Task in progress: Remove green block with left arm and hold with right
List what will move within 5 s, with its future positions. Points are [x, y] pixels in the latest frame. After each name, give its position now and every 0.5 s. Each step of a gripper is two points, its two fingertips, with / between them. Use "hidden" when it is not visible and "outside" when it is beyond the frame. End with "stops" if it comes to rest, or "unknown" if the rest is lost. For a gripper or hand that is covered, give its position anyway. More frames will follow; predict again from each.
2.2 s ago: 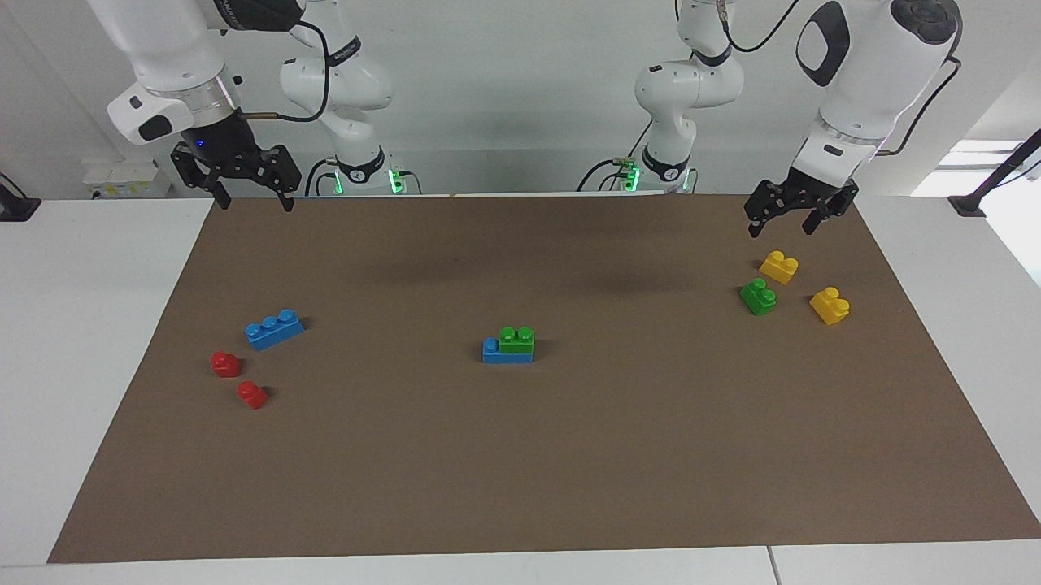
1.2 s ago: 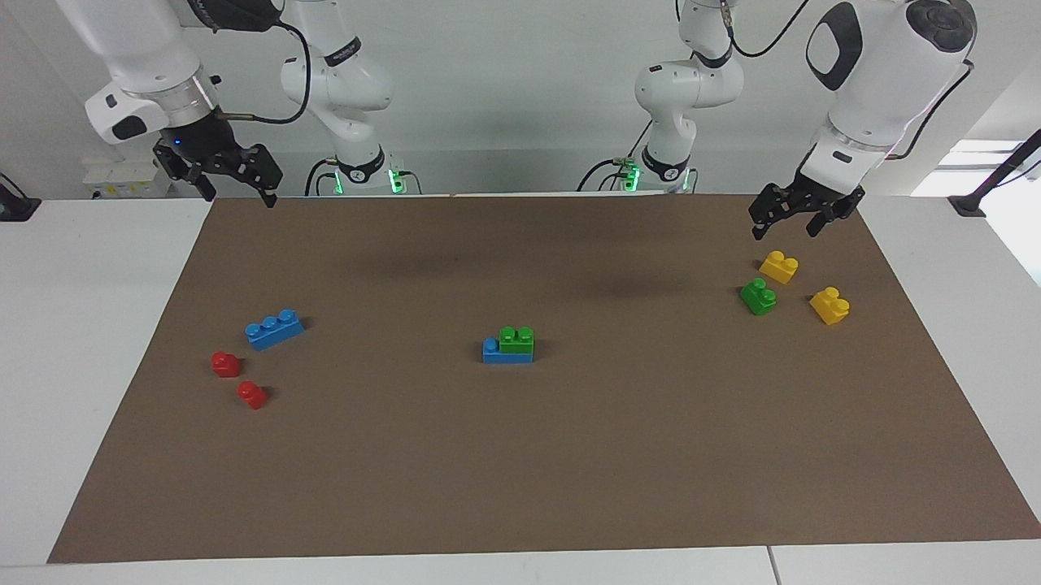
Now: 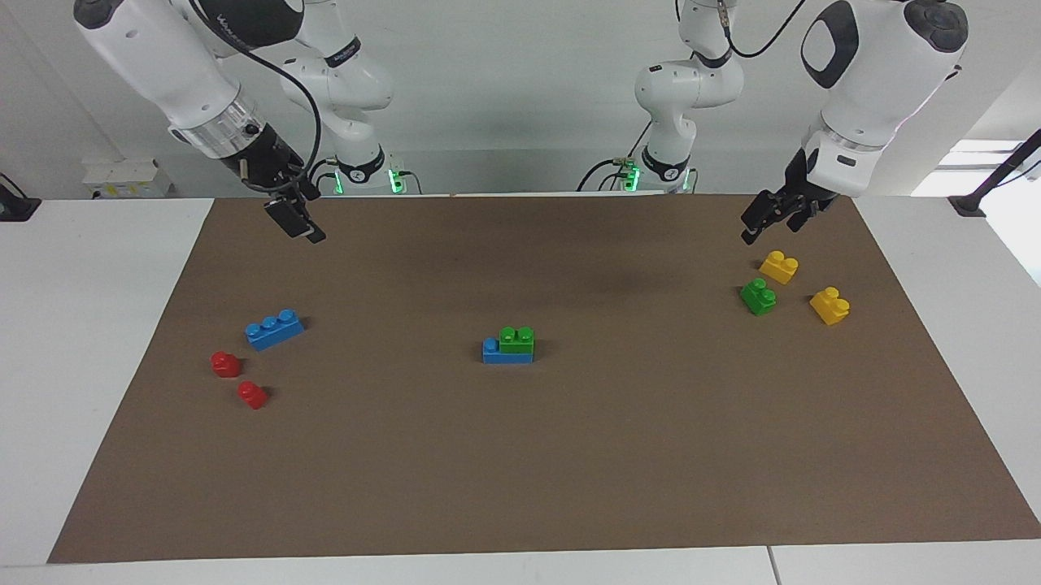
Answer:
robot's left gripper: [751, 240]/[792, 227] [714, 258]/[740, 233] [655, 265]/[662, 231] [598, 265]/[595, 230] [556, 293]/[552, 257] [536, 313]/[529, 276] [522, 338]/[515, 299] [525, 344]/[517, 305] [526, 346]/[517, 308] [528, 352]/[517, 314] [528, 356]/[517, 318]
robot's right gripper: [316, 200]/[320, 238] [340, 219]/[343, 259] [380, 255]/[378, 298] [426, 281]/[427, 322] [455, 298]/[455, 338] [475, 316]/[473, 354] [483, 327]/[482, 364] [488, 329]/[487, 366] [488, 336]/[486, 373] stops

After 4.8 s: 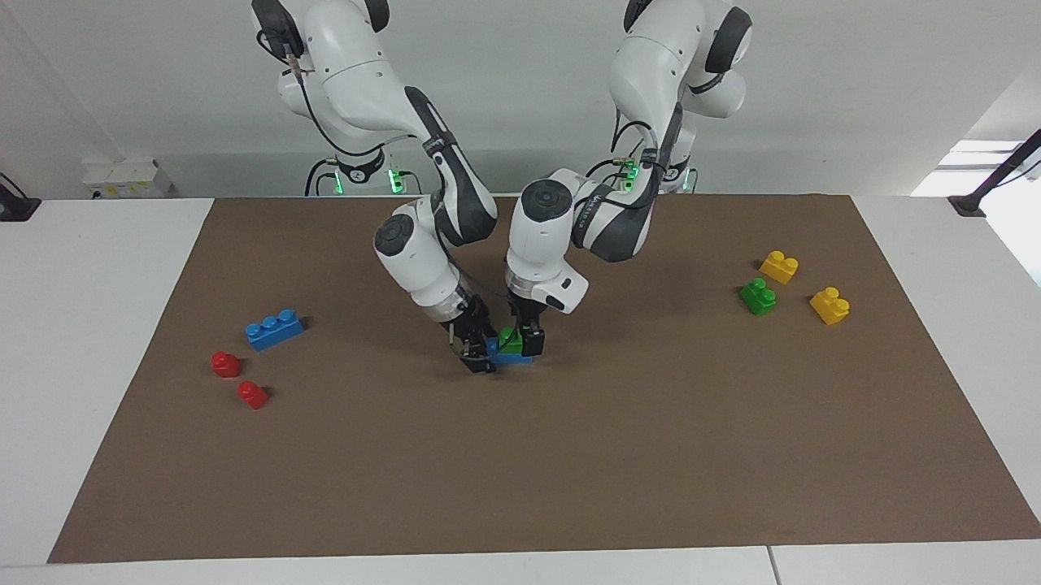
green block: [516, 340] [518, 342] [519, 343] [517, 342] [520, 333] [549, 313] [600, 316] [663, 324] [715, 328] [750, 327] [756, 332]
long blue block: [507, 353] [510, 353] [511, 356] [511, 356] [511, 356] [502, 356] [448, 357] [373, 360] [332, 364] [312, 369] [304, 373]
robot's left gripper: [528, 355]/[517, 318] [529, 356]/[518, 319] [530, 357]/[520, 323] [528, 354]/[524, 340] [529, 347]/[526, 332] [556, 316]/[552, 302] [609, 329]/[609, 314] [672, 337]/[674, 322] [727, 343]/[732, 329] [760, 343]/[766, 331] [769, 347]/[775, 335]
robot's right gripper: [493, 339]/[492, 371] [494, 352]/[493, 365] [496, 354]/[495, 367] [495, 355]/[494, 368] [495, 356]/[494, 369] [494, 356]/[493, 369] [434, 360]/[433, 375] [361, 365]/[361, 380] [312, 368]/[312, 382] [303, 374]/[302, 388] [293, 377]/[291, 391]

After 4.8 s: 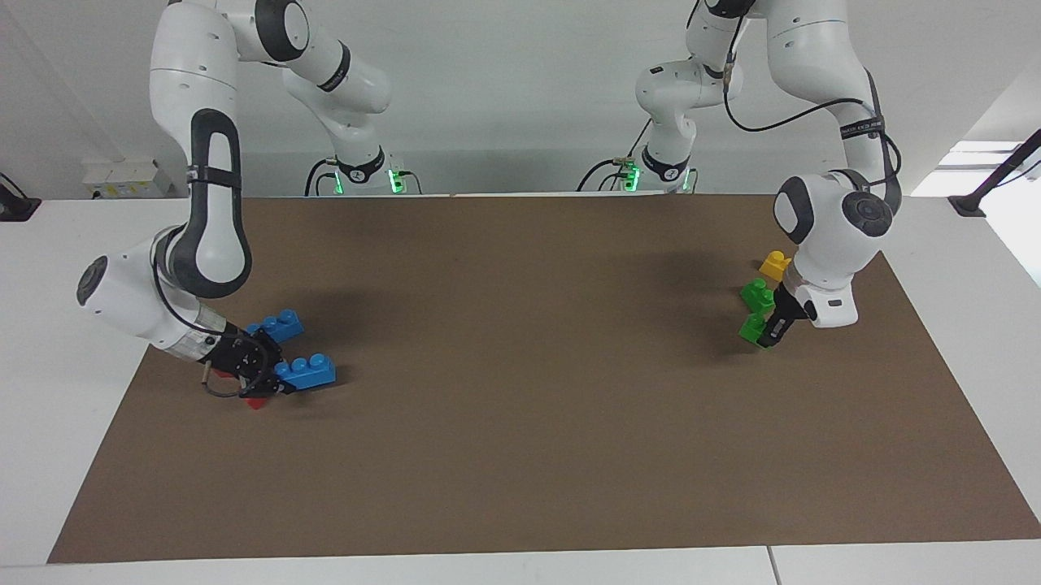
robot's left gripper: [765, 344]/[771, 333] [766, 353]/[772, 341] [764, 355]/[771, 344] [764, 356]/[771, 345] [768, 355]/[775, 345] [766, 359]/[784, 332] [776, 344]/[796, 316] [783, 323]/[808, 296] [800, 296]/[850, 280] [780, 264]/[830, 255] [773, 222]/[823, 213]
robot's right gripper: [294, 377]/[293, 391] [293, 377]/[292, 391] [290, 374]/[288, 392] [287, 366]/[284, 398] [275, 346]/[268, 382] [239, 312]/[247, 343] [236, 264]/[282, 272] [241, 232]/[300, 227] [224, 232]/[285, 230] [215, 231]/[276, 230] [215, 231]/[276, 230]

